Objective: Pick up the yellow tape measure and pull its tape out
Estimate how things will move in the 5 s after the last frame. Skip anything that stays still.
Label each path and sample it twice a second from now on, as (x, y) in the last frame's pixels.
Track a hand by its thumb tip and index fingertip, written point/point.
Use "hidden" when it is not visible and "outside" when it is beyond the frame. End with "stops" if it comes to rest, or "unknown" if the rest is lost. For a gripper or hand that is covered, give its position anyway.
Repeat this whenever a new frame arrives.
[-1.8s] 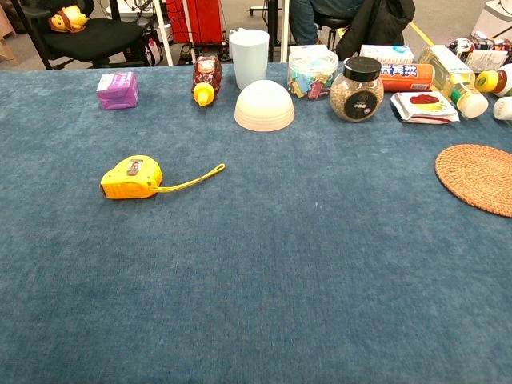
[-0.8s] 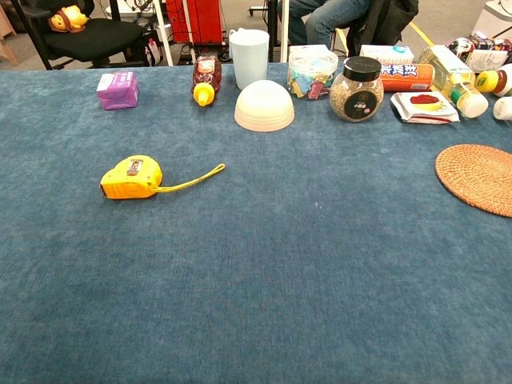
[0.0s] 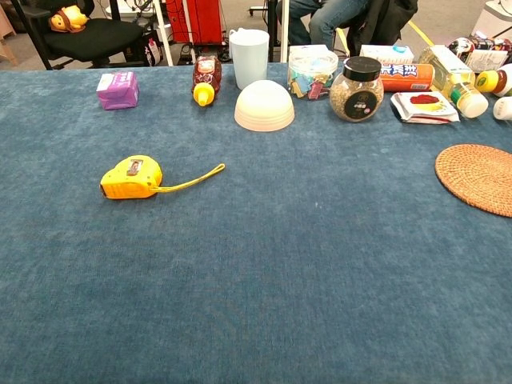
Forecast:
yellow tape measure: (134, 178) (134, 178) (134, 178) (133, 180) (133, 180) (139, 175) (150, 173) (116, 161) (121, 166) (139, 172) (146, 174)
left robot hand: outside (46, 158)/(78, 111) (98, 181)/(123, 141) (117, 193)/(138, 155) (117, 197)/(137, 157) (124, 193)/(143, 154) (134, 190)/(153, 152) (99, 171)/(119, 135) (114, 177)/(133, 144) (123, 186)/(154, 140) (124, 191)/(156, 143)

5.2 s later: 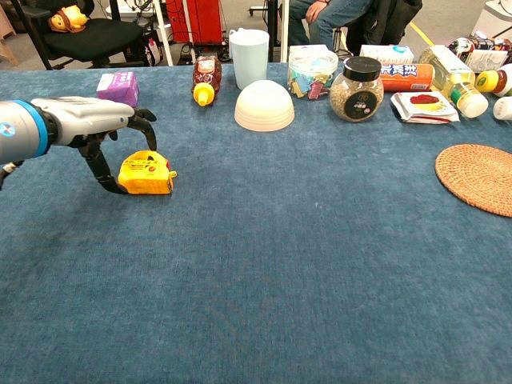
yellow tape measure: (146, 174) (149, 173) (155, 170) (140, 138) (175, 111) (225, 98) (262, 90) (286, 97) (309, 99) (324, 99) (332, 103)
left robot hand: (126, 192)/(154, 150) (148, 189)/(168, 153) (158, 184)/(171, 155) (140, 154)/(162, 124) (171, 129)/(202, 98) (223, 115)/(252, 85) (264, 105)/(290, 76) (290, 110)/(307, 81) (315, 113)/(326, 82) (331, 112)/(338, 80) (341, 115)/(346, 84)
right robot hand: outside outside outside outside outside (477, 141)/(476, 39) (430, 138)/(444, 43) (405, 139)/(425, 53) (389, 109)/(404, 39) (371, 116)/(385, 47) (362, 119)/(376, 51)

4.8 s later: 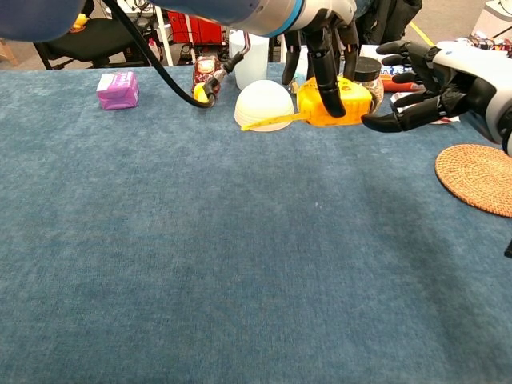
yellow tape measure: (334, 102) (330, 104) (324, 107) (318, 108) (312, 108) (310, 109) (306, 113) (298, 113) (257, 102) (206, 93) (155, 95)
left robot hand: (342, 114)/(348, 83) (338, 116)/(343, 85) (333, 119)/(338, 87) (326, 120)/(332, 88) (321, 119)/(328, 88) (319, 120)/(325, 89) (315, 124)/(322, 92) (305, 125)/(315, 93) (263, 115)/(279, 84) (211, 107)/(230, 77) (158, 108)/(178, 79)
right robot hand: (362, 118)/(377, 50) (360, 119)/(376, 53) (360, 120)/(376, 55) (365, 117)/(378, 55) (384, 99)/(382, 55) (392, 91)/(368, 81) (395, 90)/(374, 96) (403, 90)/(381, 101) (427, 85)/(405, 99) (452, 80)/(430, 93) (470, 76)/(446, 88)

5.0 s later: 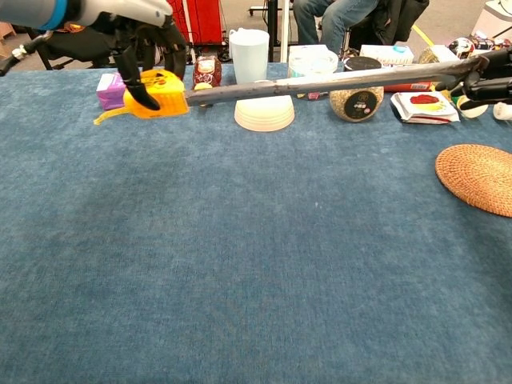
yellow tape measure: (155, 95) (114, 99) (136, 98) (176, 96) (220, 94) (210, 94) (182, 122) (177, 162) (184, 177) stops
left robot hand: (158, 108)/(178, 79) (117, 111)/(138, 85) (139, 110)/(158, 82) (180, 108)/(197, 78) (227, 106)/(240, 75) (217, 107)/(231, 77) (186, 135)/(202, 107) (157, 164)/(189, 119) (138, 151)/(172, 96) outside outside
right robot hand: (470, 76)/(446, 88) (494, 74)/(472, 88) (475, 73)/(455, 89) (439, 73)/(416, 87) (394, 80)/(379, 63) (400, 89)/(395, 39) (420, 93)/(410, 38) (429, 94)/(416, 39) (438, 92)/(424, 36) (466, 88)/(470, 36) (490, 84)/(510, 38)

